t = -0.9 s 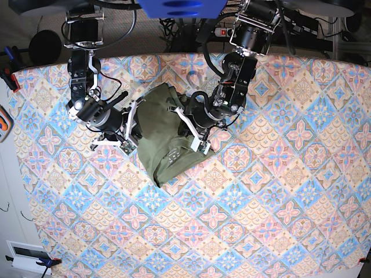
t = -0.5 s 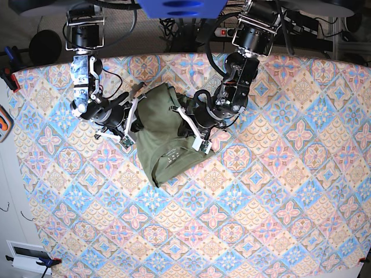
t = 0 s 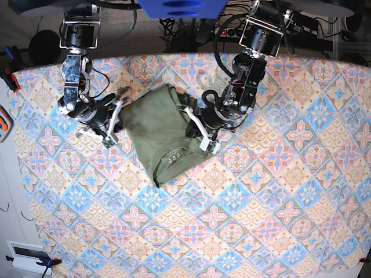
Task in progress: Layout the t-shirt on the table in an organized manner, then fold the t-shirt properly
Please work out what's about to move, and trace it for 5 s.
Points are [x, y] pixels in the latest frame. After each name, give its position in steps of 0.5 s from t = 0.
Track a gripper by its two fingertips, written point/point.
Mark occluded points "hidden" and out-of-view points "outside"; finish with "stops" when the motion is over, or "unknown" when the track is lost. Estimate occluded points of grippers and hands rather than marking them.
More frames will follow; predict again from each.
olive green t-shirt: [165, 134] [165, 134] [165, 136] [164, 143] [159, 147] [130, 159] [120, 163] stops
robot's left gripper: [193, 133]/[192, 133] [216, 149]/[216, 149] [241, 140]/[240, 140] [242, 138]/[241, 138] [243, 137]/[242, 137] [246, 138]/[245, 138] [247, 137]/[246, 137] [246, 132]/[245, 132] [243, 83]/[243, 83] [243, 33]/[242, 33] [248, 24]/[248, 24]
robot's right gripper: [118, 122]/[116, 124] [134, 116]/[132, 118] [184, 99]/[183, 101] [183, 117]/[182, 118] [188, 123]/[187, 124] [156, 150]/[155, 151] [151, 165]/[150, 166] [114, 151]/[113, 152] [80, 77]/[80, 77] [84, 38]/[84, 38] [100, 8]/[100, 8]

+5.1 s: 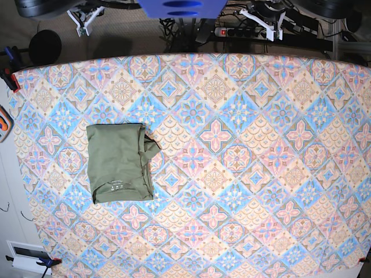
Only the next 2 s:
robot's left gripper: [249, 22]/[248, 22] [246, 10]/[246, 10] [235, 11]/[234, 11] [232, 14]/[232, 14] [232, 15]/[231, 15]
robot's right gripper: [103, 7]/[102, 7] [126, 9]/[126, 9] [131, 6]/[131, 6] [145, 2]/[144, 2] [141, 7]/[141, 7]

